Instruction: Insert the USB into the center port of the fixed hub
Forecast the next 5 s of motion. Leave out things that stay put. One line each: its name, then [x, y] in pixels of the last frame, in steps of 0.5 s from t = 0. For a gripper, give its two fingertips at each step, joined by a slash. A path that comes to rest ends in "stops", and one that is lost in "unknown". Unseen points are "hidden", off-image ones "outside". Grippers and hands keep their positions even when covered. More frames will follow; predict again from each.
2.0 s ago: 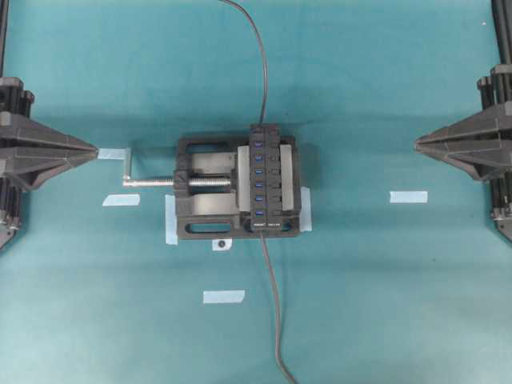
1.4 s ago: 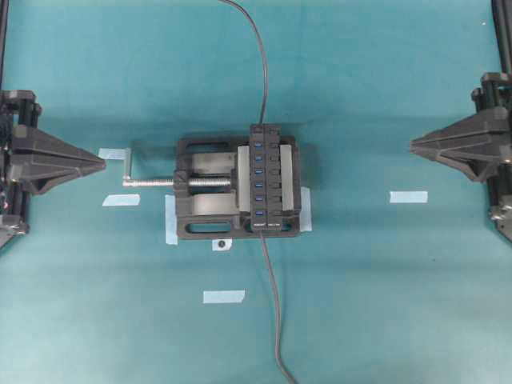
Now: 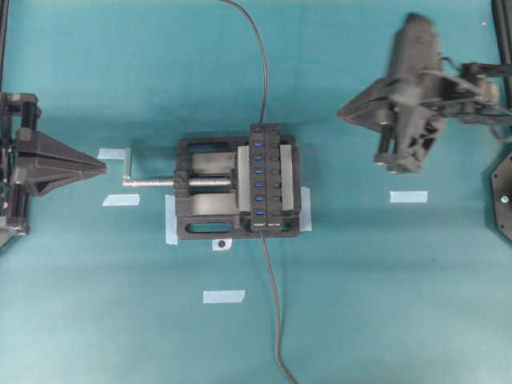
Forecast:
robot's right gripper: [342, 113]/[342, 112] [304, 113]/[304, 112] [284, 119]/[284, 119] [277, 125]/[277, 124] [270, 126]/[271, 121] [261, 146]/[265, 103] [254, 145]/[258, 105] [255, 129]/[255, 121] [254, 127]/[254, 123] [253, 123]/[254, 120] [253, 122]/[254, 118]

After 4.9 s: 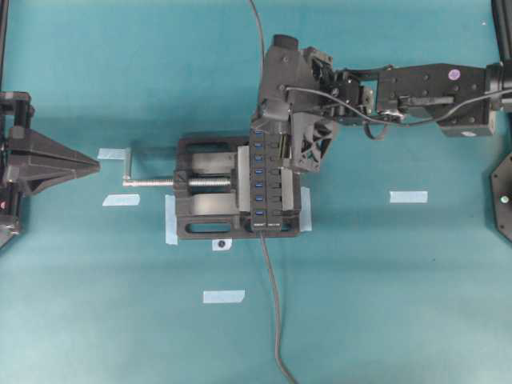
black USB plug with cable: [258, 120] [255, 134] [255, 139] [256, 148] [256, 156] hidden hidden hidden hidden hidden hidden
robot's right gripper: [254, 121]/[255, 117] [252, 134]/[252, 130] [252, 137]/[252, 133] [253, 147]/[253, 143] [253, 153]/[253, 149] [252, 161]/[252, 158] [254, 165]/[254, 161] [255, 166]/[255, 163] [254, 168]/[254, 164] [258, 168]/[259, 164] [260, 166]/[260, 163]

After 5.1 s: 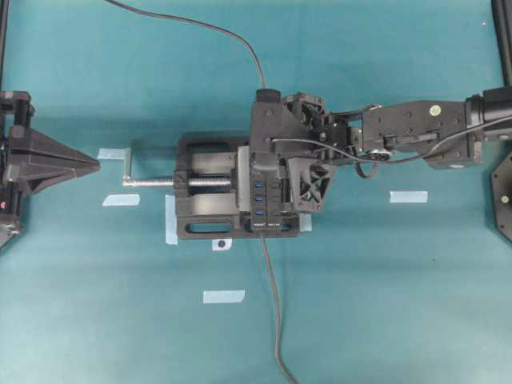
robot's right gripper: [261, 166]/[261, 162] [262, 165]/[262, 161] [264, 165]/[264, 162] [263, 165]/[263, 162] [258, 166]/[258, 163] [259, 167]/[259, 163] [262, 168]/[262, 165] [263, 170]/[263, 167] [261, 169]/[261, 166] [258, 187]/[259, 150] [258, 188]/[259, 149]

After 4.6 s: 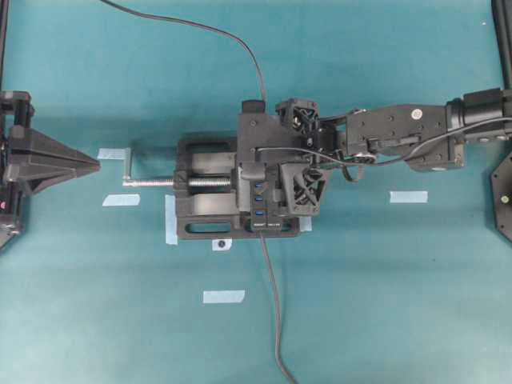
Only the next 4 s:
robot's right gripper: [259, 189]/[260, 149] [258, 189]/[259, 150] [269, 176]/[271, 136] [288, 171]/[291, 129] [304, 168]/[307, 125] [310, 172]/[312, 128] stops

